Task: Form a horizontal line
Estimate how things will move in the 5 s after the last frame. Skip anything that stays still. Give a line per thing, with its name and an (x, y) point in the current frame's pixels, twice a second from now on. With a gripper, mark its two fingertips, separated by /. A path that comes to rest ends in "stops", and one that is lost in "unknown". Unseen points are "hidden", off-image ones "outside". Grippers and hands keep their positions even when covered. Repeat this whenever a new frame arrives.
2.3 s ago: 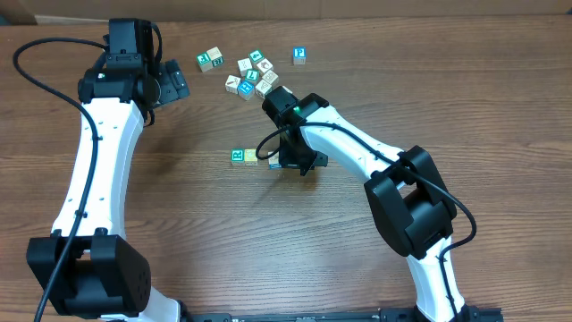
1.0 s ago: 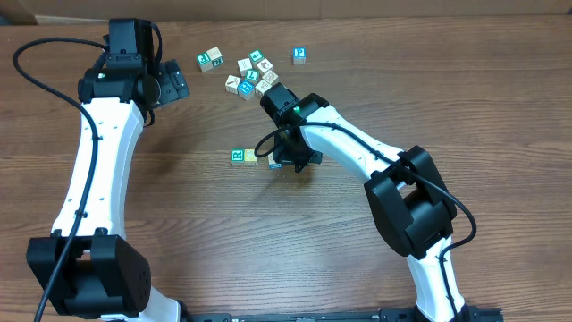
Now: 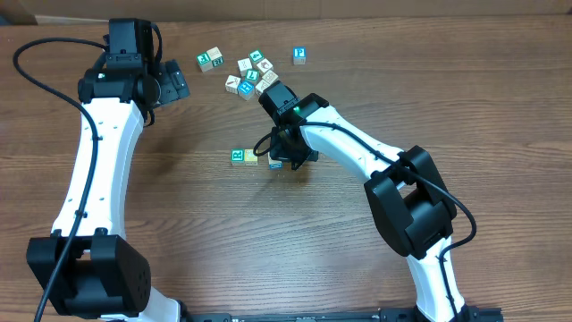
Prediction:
robot's right gripper: (289, 156)/(289, 156) (288, 155)/(288, 155) (289, 158)/(289, 158) (285, 158)/(285, 158) (287, 162)/(287, 162) (284, 163)/(284, 163) (279, 161)/(279, 161) (277, 158)/(277, 158) (282, 160)/(282, 160) (289, 164)/(289, 164) (293, 169)/(293, 169)

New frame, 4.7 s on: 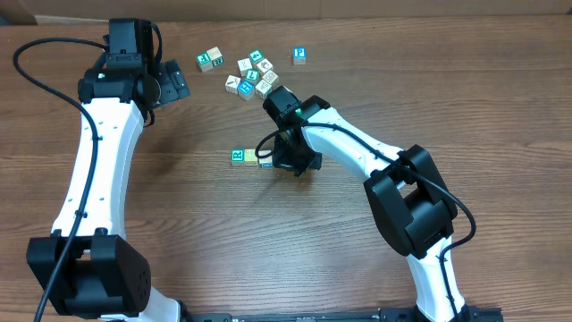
robot's right gripper: (292, 168)/(292, 168) (293, 169)/(293, 169) (293, 170)/(293, 170) (293, 170)/(293, 170) (293, 170)/(293, 170) (292, 170)/(292, 170) (292, 169)/(292, 169) (292, 169)/(292, 169) (289, 166)/(289, 166) (284, 161)/(284, 161) (282, 158)/(282, 158)

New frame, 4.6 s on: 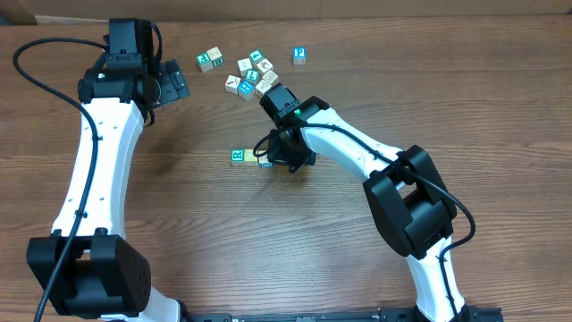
robot's right gripper: (284, 160)/(284, 160) (281, 157)/(281, 157) (285, 160)/(285, 160) (285, 160)/(285, 160) (282, 160)/(282, 160) (277, 161)/(277, 161) (283, 170)/(283, 170) (274, 181)/(274, 181) (269, 176)/(269, 176) (268, 173)/(268, 173) (267, 171)/(267, 171)

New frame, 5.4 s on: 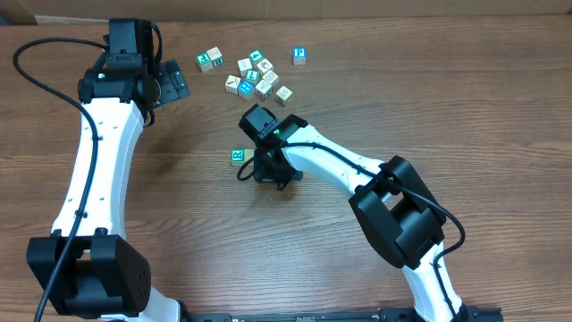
robot's right gripper: (273, 178)/(273, 178) (287, 178)/(288, 178) (294, 169)/(309, 171) (285, 169)/(322, 172) stops

